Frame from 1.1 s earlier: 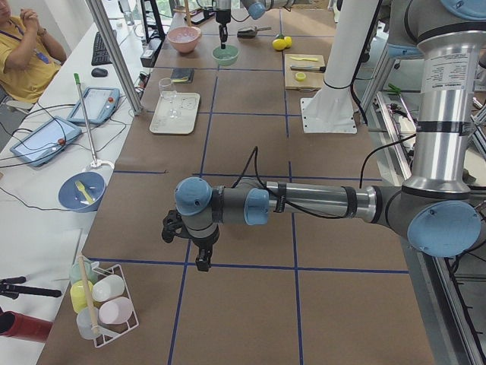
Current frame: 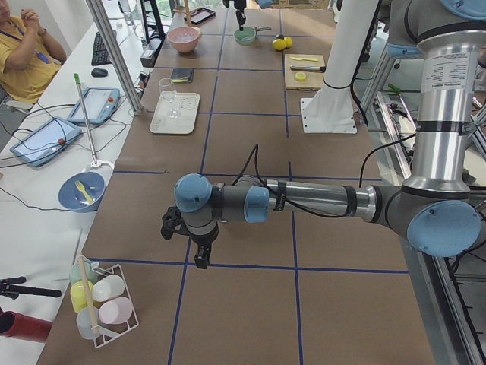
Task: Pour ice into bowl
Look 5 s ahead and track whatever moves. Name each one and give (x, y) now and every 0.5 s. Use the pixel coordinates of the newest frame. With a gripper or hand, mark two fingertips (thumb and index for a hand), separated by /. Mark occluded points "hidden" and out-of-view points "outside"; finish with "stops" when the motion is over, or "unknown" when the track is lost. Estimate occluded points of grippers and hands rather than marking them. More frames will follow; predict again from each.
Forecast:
light green bowl: (245, 36) (245, 44) (245, 51) stops
hand on the left: (25, 13)/(32, 10) (25, 13)/(32, 10) (25, 13)/(32, 10) (25, 14)/(33, 11) (26, 15)/(34, 12) (21, 14)/(27, 10) (14, 12)/(15, 6) (7, 10)/(3, 3) (4, 13)/(2, 8) (10, 16)/(8, 10) (16, 18)/(15, 13)
hand on the right: (28, 14)/(22, 11) (28, 14)/(22, 11) (28, 14)/(22, 11) (27, 14)/(21, 11) (27, 14)/(21, 11) (25, 16)/(20, 13) (24, 19)/(19, 15) (22, 22)/(18, 16) (25, 18)/(23, 11) stops
robot's right gripper: (243, 33)/(242, 32) (241, 43)/(241, 42) (242, 48)/(242, 47) (240, 44)/(238, 41) (234, 24)/(232, 18) (241, 8)/(241, 2) (247, 7)/(246, 0) (246, 7)/(245, 1) (246, 10)/(244, 4) stops

